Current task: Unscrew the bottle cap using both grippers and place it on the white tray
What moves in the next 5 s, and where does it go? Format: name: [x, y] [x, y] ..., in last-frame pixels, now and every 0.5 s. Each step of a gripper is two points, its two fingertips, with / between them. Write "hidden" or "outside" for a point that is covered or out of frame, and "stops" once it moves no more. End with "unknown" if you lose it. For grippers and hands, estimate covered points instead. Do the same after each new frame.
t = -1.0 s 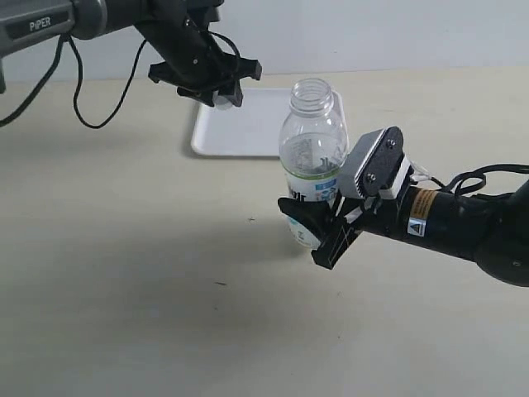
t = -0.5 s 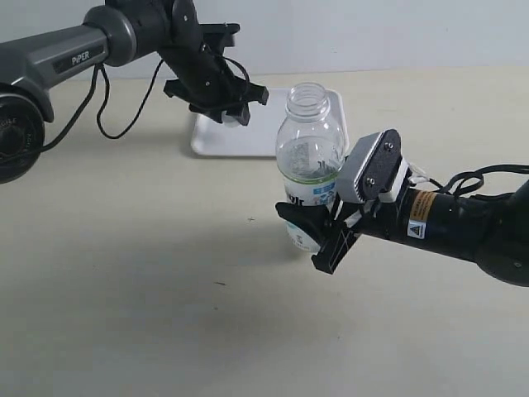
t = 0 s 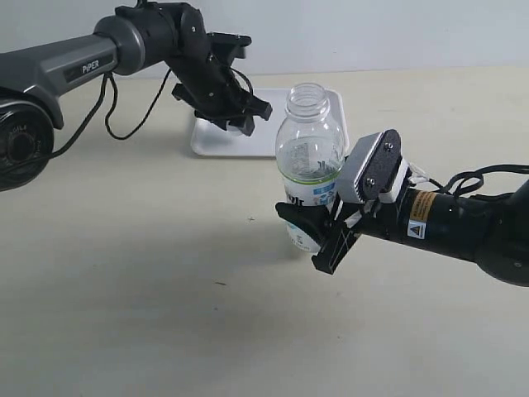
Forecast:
white bottle cap: [236, 127] [239, 137] stops
clear plastic bottle with lime label: [309, 169] [309, 167] [310, 170] [305, 170] [300, 172] [301, 181] [301, 191] stops
robot's left gripper: [229, 126]/[253, 131] [228, 127]/[255, 134] [222, 103]/[250, 111] [199, 96]/[228, 94] [190, 93]/[220, 91] [172, 66]/[203, 67] [89, 62]/[106, 61] outside outside stops
robot's right gripper: [278, 207]/[300, 173] [277, 206]/[300, 171] [277, 208]/[300, 174] [267, 208]/[289, 176] [262, 212]/[290, 171] [270, 209]/[302, 162] [308, 220]/[331, 189] [346, 226]/[376, 198] stops

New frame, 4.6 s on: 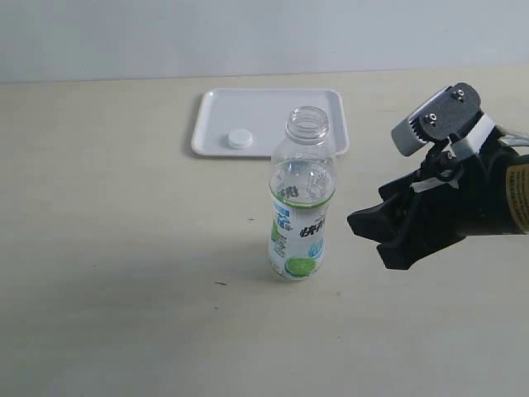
robot's right gripper: [346, 226]/[377, 198] [346, 226]/[377, 198] [346, 226]/[377, 198] [346, 226]/[377, 198] outside outside outside outside outside stops

